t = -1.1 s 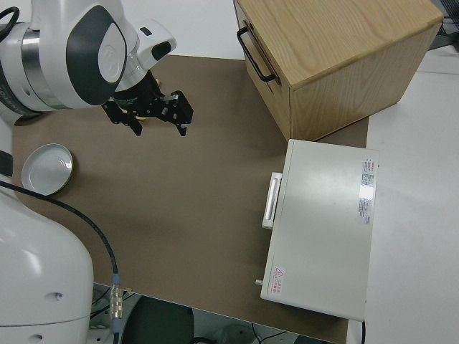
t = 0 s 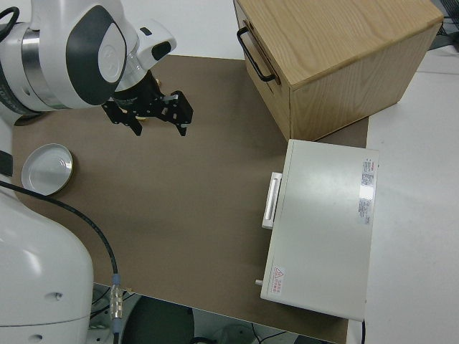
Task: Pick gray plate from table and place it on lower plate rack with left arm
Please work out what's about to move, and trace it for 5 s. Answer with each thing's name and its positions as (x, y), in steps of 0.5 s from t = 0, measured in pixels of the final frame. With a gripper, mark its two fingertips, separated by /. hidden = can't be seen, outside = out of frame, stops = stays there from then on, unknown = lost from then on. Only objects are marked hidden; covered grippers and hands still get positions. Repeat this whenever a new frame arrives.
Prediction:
gray plate: (47, 169) (47, 169) (47, 169) (47, 169) (46, 165) (44, 156) hidden hidden hidden hidden hidden
left gripper: outside (20, 156)/(0, 159) (30, 161)/(2, 168) (33, 167)/(11, 172) (28, 166)/(19, 168) (21, 157)/(15, 159) outside outside outside outside outside

